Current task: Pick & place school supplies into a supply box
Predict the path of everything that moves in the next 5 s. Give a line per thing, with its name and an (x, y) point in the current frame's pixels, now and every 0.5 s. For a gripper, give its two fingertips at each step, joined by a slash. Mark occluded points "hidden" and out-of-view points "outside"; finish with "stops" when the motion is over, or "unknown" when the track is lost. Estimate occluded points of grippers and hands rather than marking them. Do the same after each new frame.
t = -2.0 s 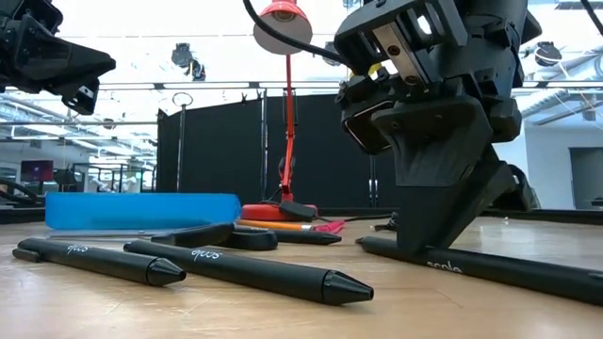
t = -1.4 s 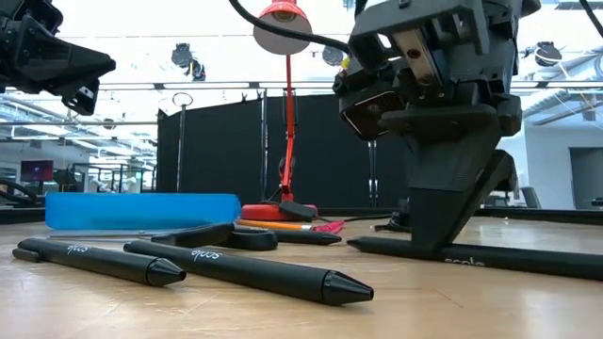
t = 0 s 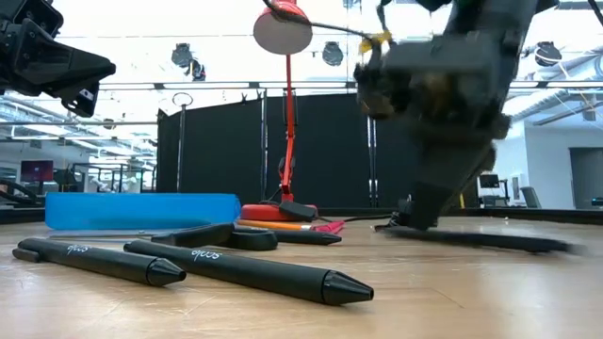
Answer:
black pen: (481, 239) (490, 236) (491, 236) (491, 236) (491, 236) (491, 236) (490, 236) (489, 236) (478, 236) (466, 234) (455, 232)
robot's left gripper: (111, 67)/(106, 64) (110, 73)/(106, 70) (110, 73)/(106, 70) (110, 75)/(106, 72) (110, 76)/(106, 72) (110, 76)/(106, 73) (110, 76)/(106, 73) (110, 76)/(106, 73) (110, 76)/(106, 73) (110, 76)/(106, 73) (110, 84)/(106, 81)
robot's right gripper: (413, 236)/(414, 236) (401, 234)/(401, 234) (404, 238)/(404, 239) (411, 203)/(415, 208) (459, 193)/(466, 197) (462, 214)/(470, 216) (471, 238)/(479, 241) (472, 241)/(473, 242) (453, 234)/(453, 234) (423, 208)/(423, 208) (433, 193)/(433, 193)

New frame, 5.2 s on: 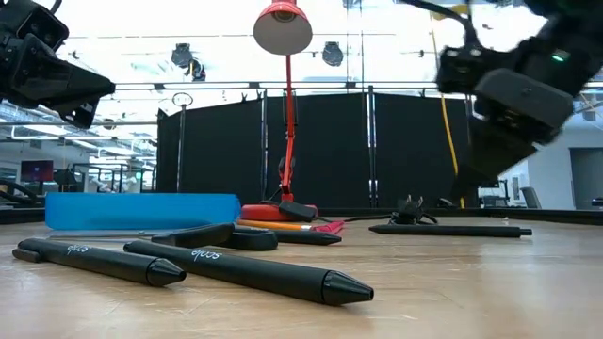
black pen: (450, 231) (450, 231) (450, 231) (450, 231) (448, 231) (452, 231) (440, 225) (414, 212) (357, 178) (310, 149) (258, 142)
robot's left gripper: (110, 88)/(106, 85) (112, 80)/(109, 76) (114, 79)/(111, 75) (117, 66)/(113, 61) (132, 79)/(131, 76) (136, 86)/(135, 83) stops
robot's right gripper: (447, 188)/(448, 188) (477, 188)/(474, 194) (490, 196)/(484, 201) (498, 237)/(492, 237) (488, 247)/(485, 247) (483, 235)/(481, 236) (466, 228)/(464, 228) (438, 203)/(437, 203) (381, 176)/(380, 176) (335, 148)/(335, 149) (281, 133)/(281, 134)

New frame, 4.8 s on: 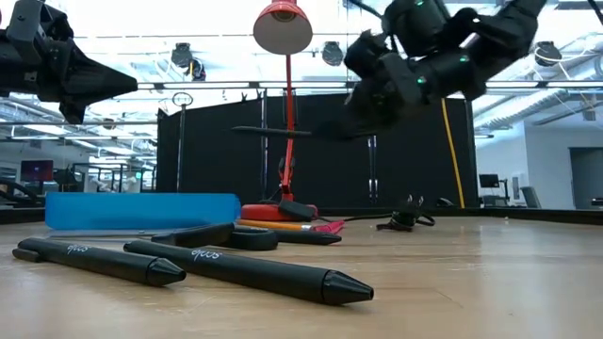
black pen: (285, 133) (217, 155) (190, 173) hidden hidden hidden hidden hidden hidden hidden hidden
robot's left gripper: (136, 85)/(135, 82) (136, 76)/(135, 73) (133, 69)/(131, 65) (132, 69)/(131, 65) (132, 69)/(131, 66) (130, 83)/(128, 80) (127, 81)/(125, 77) (127, 81)/(125, 77) (127, 82)/(125, 79) (129, 71)/(126, 68) (128, 77)/(125, 74)
robot's right gripper: (307, 130)/(307, 130) (234, 148)/(235, 148) (211, 173)/(211, 174) (203, 162)/(205, 164) (190, 144)/(196, 152) (181, 137)/(186, 146) (210, 132)/(213, 136) (292, 132)/(292, 136) (310, 140)/(312, 151) (299, 188)/(309, 202) (285, 219)/(302, 223)

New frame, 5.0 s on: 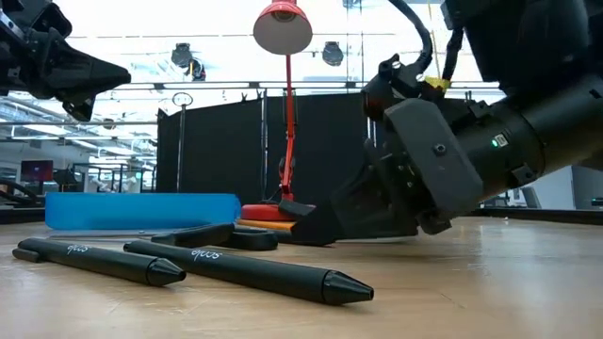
black pen: (278, 235) (278, 235) (278, 235) (275, 235) (264, 239) (270, 237) (269, 236) (268, 232) (256, 207) (233, 167) (217, 157)
black pen: (99, 261) (99, 261) (99, 261) (97, 261) (89, 262) (84, 264) stops
black-handled scissors: (174, 237) (174, 237) (174, 237) (171, 238) (155, 239) stops
robot's right gripper: (285, 219)/(302, 223) (289, 230)/(307, 232) (285, 236)/(302, 234) (293, 286)/(309, 278) (291, 302)/(302, 294) (286, 311)/(293, 303) (286, 302)/(287, 300) (265, 243)/(267, 242) (255, 217)/(257, 216) (223, 146)/(225, 146) (209, 136)/(210, 137)

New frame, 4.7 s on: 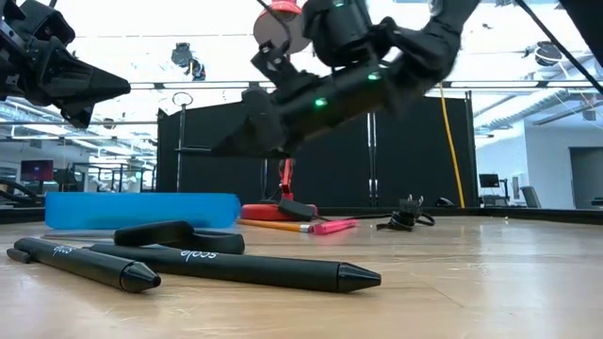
black pen: (224, 152) (211, 160) (198, 169) (193, 178) hidden hidden hidden hidden hidden hidden hidden
pink highlighter: (334, 227) (334, 227) (334, 227) (334, 227) (334, 227) (334, 227) (334, 227) (334, 227) (334, 227) (343, 227) (364, 226)
robot's left gripper: (127, 88)/(125, 85) (127, 88)/(125, 85) (128, 89)/(126, 86) (128, 90)/(126, 87) (128, 90)/(126, 87) (128, 91)/(126, 88) (127, 98)/(125, 95) stops
robot's right gripper: (213, 145)/(215, 145) (208, 136)/(209, 136) (182, 158)/(183, 159) (181, 170)/(184, 171) (179, 165)/(183, 167) (174, 163)/(184, 167) (173, 164)/(184, 165) (194, 152)/(206, 150) (268, 170)/(279, 170) (305, 216)/(314, 218) (332, 212)/(341, 212)

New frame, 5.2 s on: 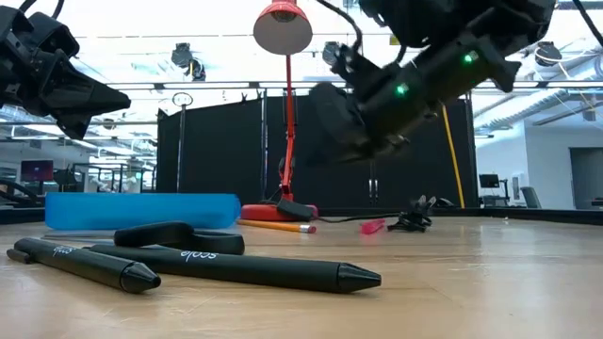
blue supply box: (143, 211) (143, 211) (143, 211) (140, 211) (134, 211) (133, 211) (133, 211) (133, 211) (133, 211) (133, 211) (118, 211)
robot's right gripper: (304, 158)/(312, 159) (271, 166)/(280, 169) (267, 200)/(276, 201) (258, 224)/(268, 225) (263, 236)/(273, 235) (267, 224)/(273, 223) (256, 211)/(264, 211) (263, 202)/(274, 203) (256, 198)/(282, 199) (260, 231)/(285, 230) (271, 243)/(278, 242)

